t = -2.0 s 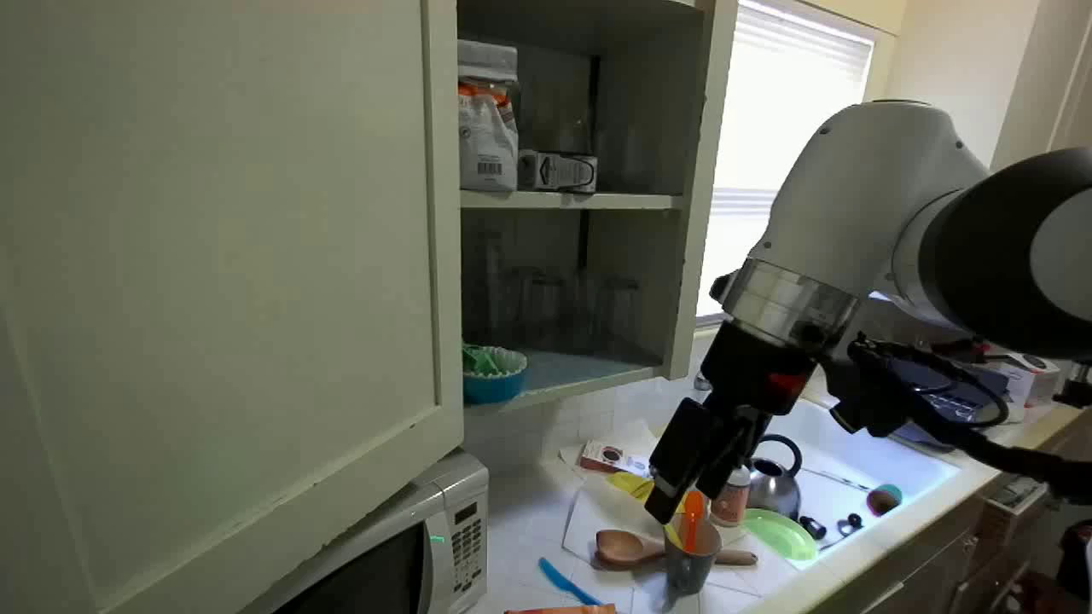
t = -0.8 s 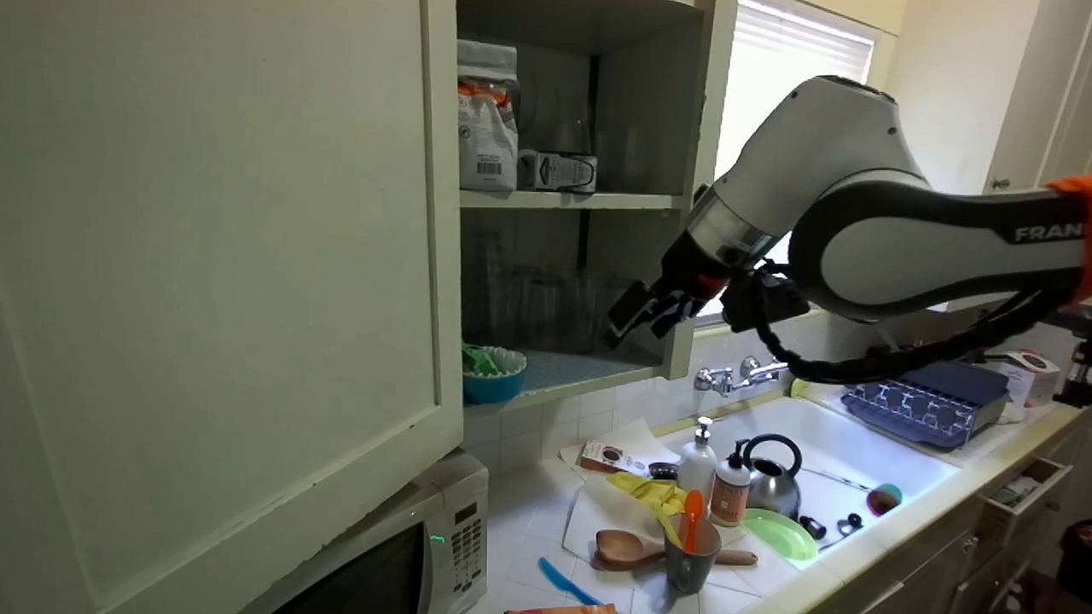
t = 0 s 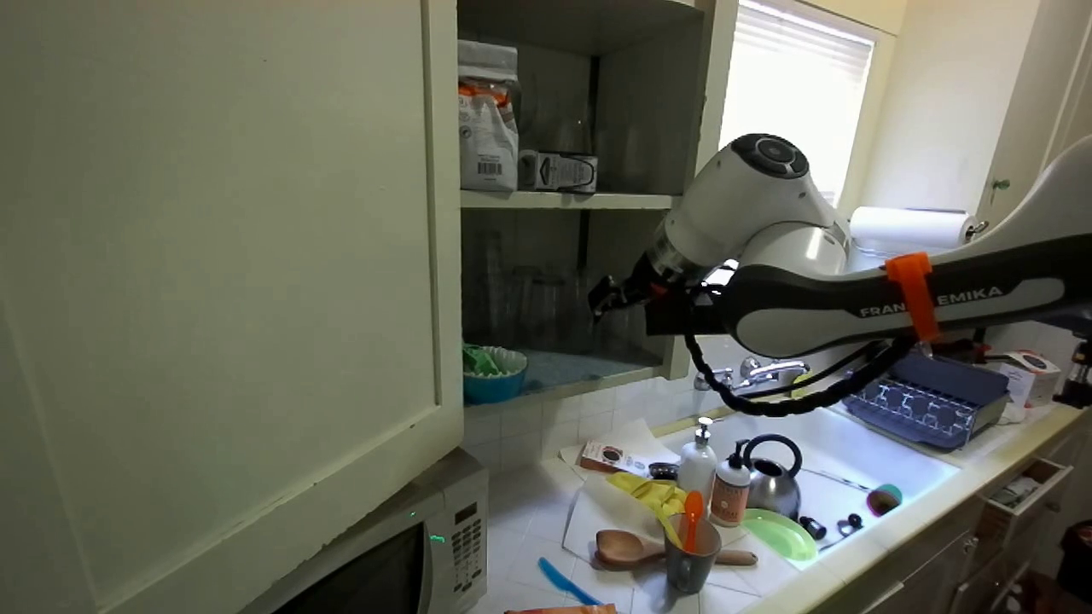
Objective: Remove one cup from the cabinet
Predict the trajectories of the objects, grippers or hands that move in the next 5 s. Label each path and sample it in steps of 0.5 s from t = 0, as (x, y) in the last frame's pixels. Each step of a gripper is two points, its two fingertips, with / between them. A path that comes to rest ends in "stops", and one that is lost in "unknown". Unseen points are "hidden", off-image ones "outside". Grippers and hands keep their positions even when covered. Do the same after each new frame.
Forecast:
gripper: (648, 318)/(599, 319) (654, 317)/(605, 316) (651, 324)/(602, 319) (627, 312)/(581, 306) (629, 310)/(583, 304) (636, 320)/(589, 315) (630, 325)/(584, 318) (625, 326)/(580, 319) (619, 320)/(574, 315) (611, 316)/(567, 314) (605, 315)/(562, 315)

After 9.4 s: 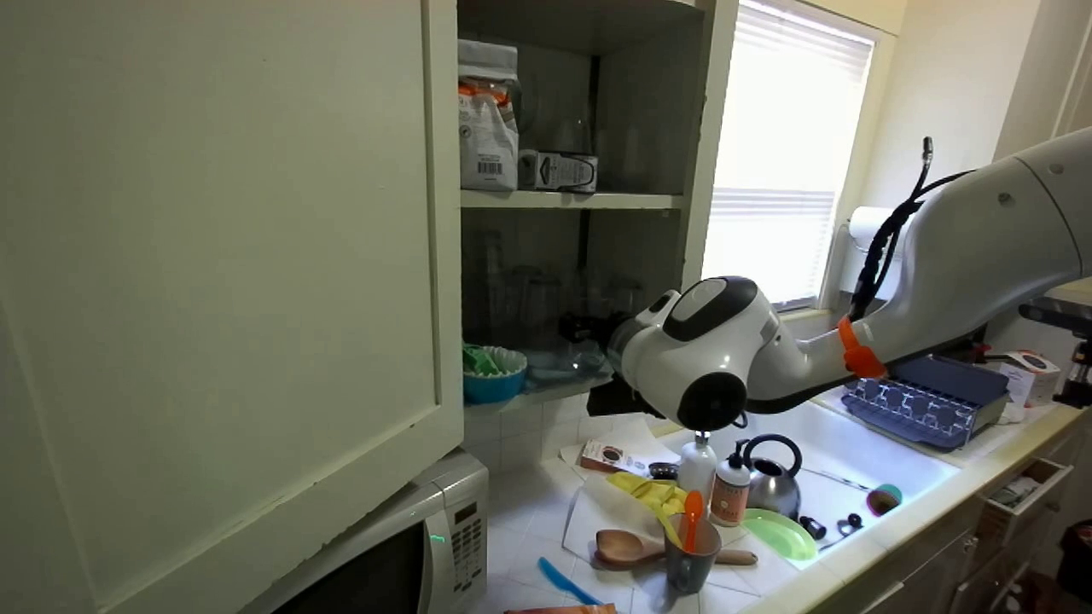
clear drinking glass: (589, 321) (589, 321) (589, 321) (589, 321) (589, 321) (589, 321) (590, 317) (599, 312) (622, 319) (645, 351) (655, 406)
gripper: (616, 315)/(569, 316) (614, 317)/(568, 319) (610, 329)/(565, 332) (605, 331)/(560, 333) (602, 327)/(558, 329) (598, 326)/(559, 328) (608, 323)/(568, 321) (620, 309)/(580, 305) (634, 313)/(592, 311) (667, 347)/(619, 344) (671, 411)/(622, 406)

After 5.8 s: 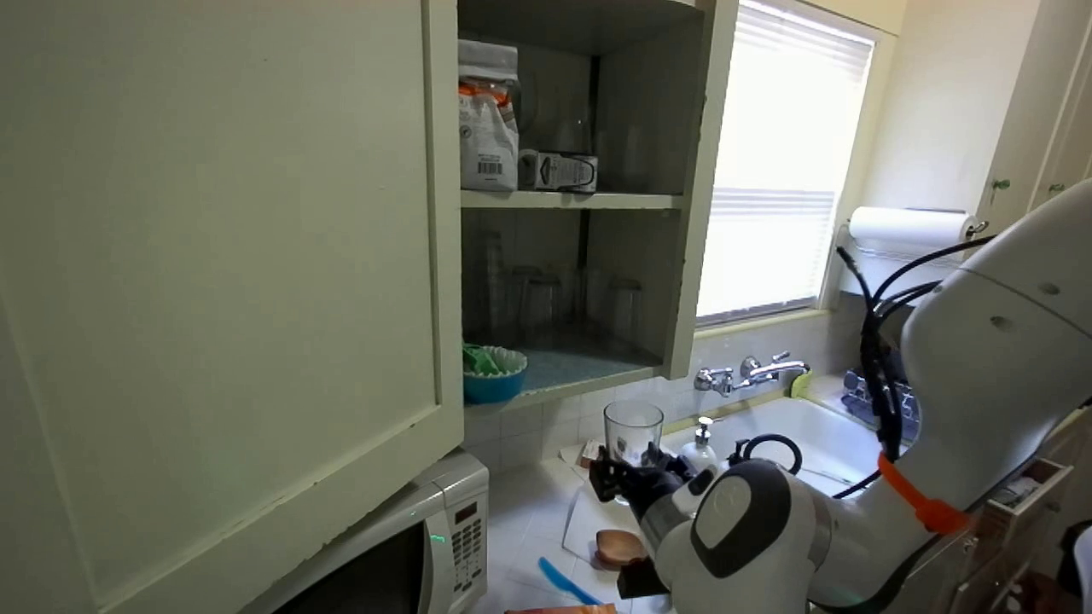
clear drinking glass: (631, 449) (579, 460) (544, 477) (537, 489) (535, 497) (533, 500) (531, 500) (529, 505) stops
gripper: (647, 447)/(601, 450) (591, 453)/(550, 464) (551, 470)/(512, 482) (549, 477)/(511, 490) (548, 491)/(510, 504) (546, 487)/(509, 498) (544, 489)/(508, 500) (543, 497)/(507, 507) stops

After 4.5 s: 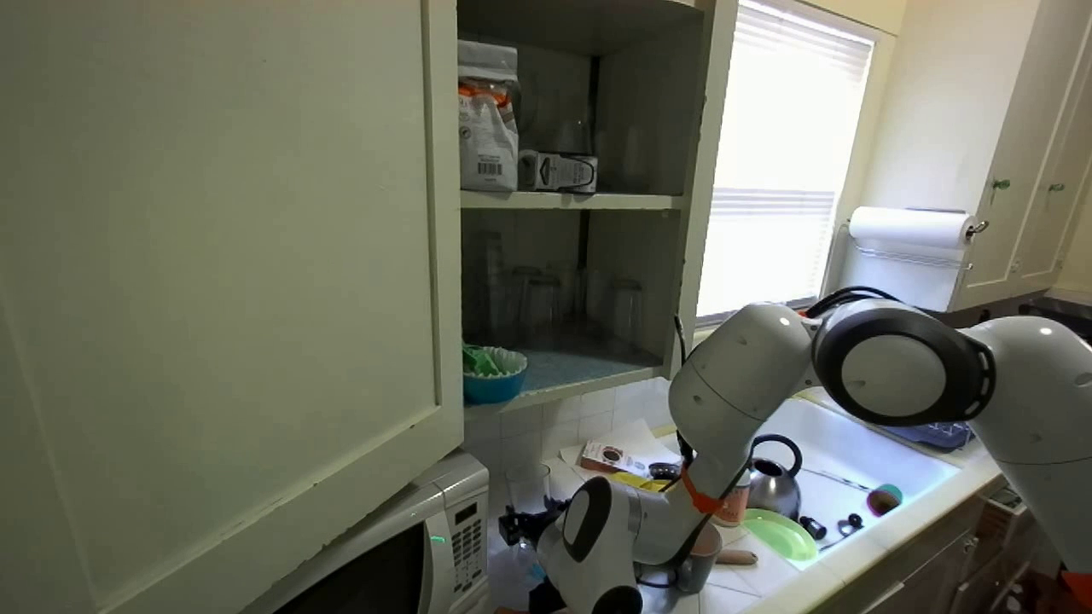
gripper: (543, 500)/(507, 510) (543, 501)/(506, 511) (543, 502)/(506, 511) (543, 502)/(506, 512) (543, 502)/(506, 512) (542, 502)/(506, 512) (542, 503)/(506, 513) (544, 502)/(504, 514) (543, 503)/(501, 515) (547, 505)/(502, 518) (561, 515)/(516, 533)

